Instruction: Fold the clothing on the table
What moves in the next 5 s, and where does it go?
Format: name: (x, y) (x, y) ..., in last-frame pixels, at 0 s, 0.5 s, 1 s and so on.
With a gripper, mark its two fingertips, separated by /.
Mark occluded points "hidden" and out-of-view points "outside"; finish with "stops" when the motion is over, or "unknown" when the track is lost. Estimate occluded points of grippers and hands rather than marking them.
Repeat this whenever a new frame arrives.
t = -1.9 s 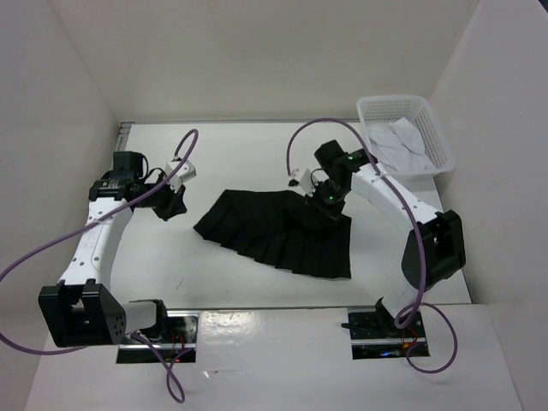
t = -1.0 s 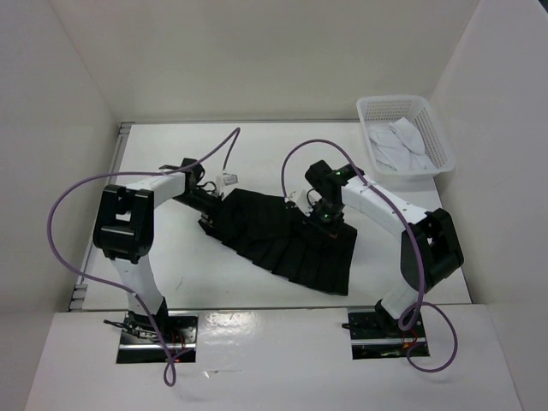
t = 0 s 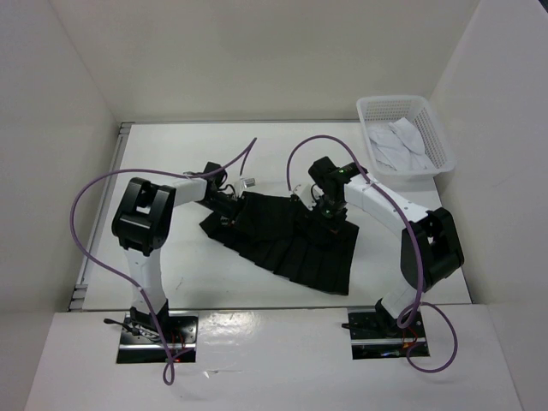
black pleated skirt: (289, 242) (291, 241) (288, 235) (280, 230) (277, 233) (263, 243) (252, 245) (245, 240) (245, 240) (245, 240) (243, 230)
robot's left gripper: (249, 235)/(256, 235) (256, 234)/(256, 234) (251, 181)/(251, 181) (237, 190)/(237, 190) (224, 199)/(224, 199) (211, 214)/(211, 214) (192, 215)/(193, 215) (173, 198)/(188, 205) (125, 196)/(153, 198) (111, 213)/(143, 209) (105, 213)/(137, 207)
robot's right gripper: (330, 236)/(330, 236) (331, 236)/(331, 236) (335, 232)/(335, 232) (335, 226)/(335, 226) (328, 237)/(328, 237) (310, 264)/(310, 264) (299, 307)/(297, 295) (293, 272)/(296, 258) (250, 245)/(266, 226) (236, 239)/(259, 229) (249, 242)/(274, 234)

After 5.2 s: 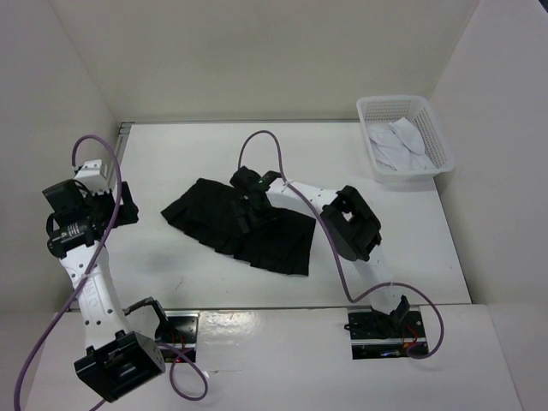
black pleated skirt: (242, 227) (274, 202) (277, 202) (278, 202) (278, 202) (274, 203) (266, 204) (261, 209) (260, 204) stops
robot's left gripper: (104, 213)/(136, 207) (105, 212)/(137, 207) (136, 204)/(164, 206) (209, 179)/(226, 190) (214, 182)/(230, 193) (215, 185)/(232, 197) (204, 198)/(220, 206) (198, 215)/(212, 221) (195, 223)/(212, 230) (179, 190)/(201, 196) (191, 206)/(208, 208)
robot's right gripper: (251, 232)/(275, 222) (288, 208)/(306, 191) (276, 181)/(294, 163) (320, 209)/(341, 197) (325, 215)/(347, 203) (323, 217)/(344, 206) (317, 222)/(338, 213) (312, 219)/(333, 208) (313, 203)/(335, 191) (310, 192)/(331, 177) (310, 198)/(330, 184)

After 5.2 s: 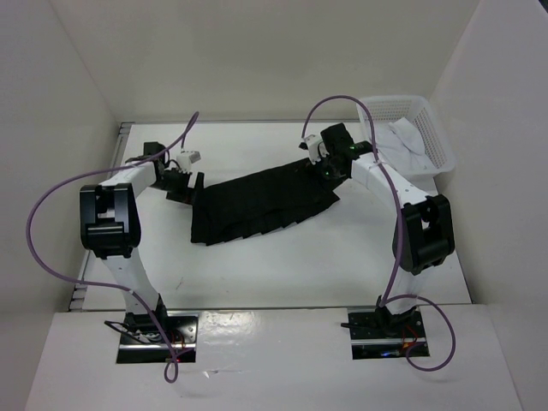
robot's left gripper: (190, 202)/(208, 206) (190, 195)/(207, 202) (193, 192)/(208, 200) (199, 197)/(207, 203) (205, 209)/(206, 210) (204, 213)/(205, 213) (204, 215)/(205, 215) (204, 215)/(205, 216) (204, 216)/(205, 217) (209, 217)/(210, 218) (215, 211)/(217, 212)
robot's right gripper: (309, 199)/(329, 184) (308, 204)/(327, 189) (308, 207)/(327, 194) (308, 208)/(327, 194) (311, 203)/(329, 191) (320, 191)/(334, 186) (317, 190)/(328, 186) (307, 198)/(315, 194) (311, 200)/(312, 200) (314, 188)/(314, 188) (288, 171)/(288, 171)

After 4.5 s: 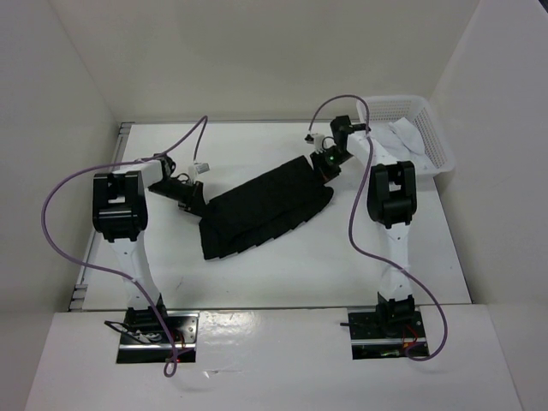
black pleated skirt: (264, 208) (257, 211) (250, 214) (244, 216) (245, 219) (246, 222) (247, 223) (248, 224) (247, 222) (245, 217) (242, 213)
robot's left gripper: (209, 217)/(210, 218) (215, 211)/(217, 212) (215, 209)/(217, 209) (217, 209)/(218, 209) (217, 209)/(218, 209) (216, 208)/(222, 209) (165, 186)/(183, 187) (220, 196)/(228, 204) (211, 195)/(223, 205) (210, 209)/(221, 216) (216, 199)/(216, 199)
robot's right gripper: (314, 188)/(314, 188) (288, 171)/(288, 171) (250, 201)/(250, 201) (239, 199)/(239, 199) (221, 219)/(223, 215) (210, 219)/(217, 204) (278, 174)/(290, 160) (335, 204)/(351, 195) (341, 198)/(358, 190) stops

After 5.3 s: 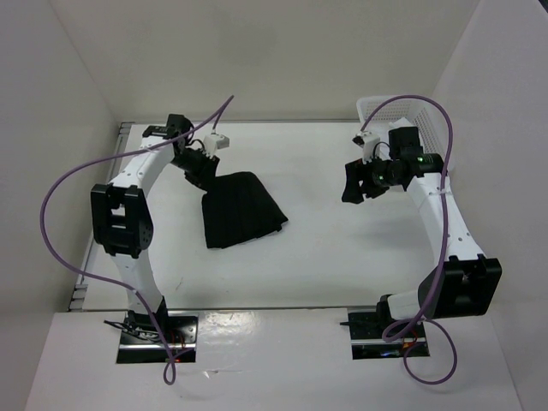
robot's left gripper: (212, 190)/(216, 193) (189, 197)/(204, 204) (181, 132)/(200, 142) (212, 193)/(218, 192) (218, 196)/(223, 194) (211, 173)/(217, 173) (125, 186)/(150, 186) (111, 203)/(139, 199) stops
robot's right gripper: (343, 198)/(359, 191) (343, 202)/(358, 195) (343, 203)/(359, 196) (344, 205)/(360, 198) (345, 207)/(361, 200) (349, 208)/(366, 202) (372, 208)/(401, 203) (392, 199)/(424, 201) (397, 198)/(429, 200) stops

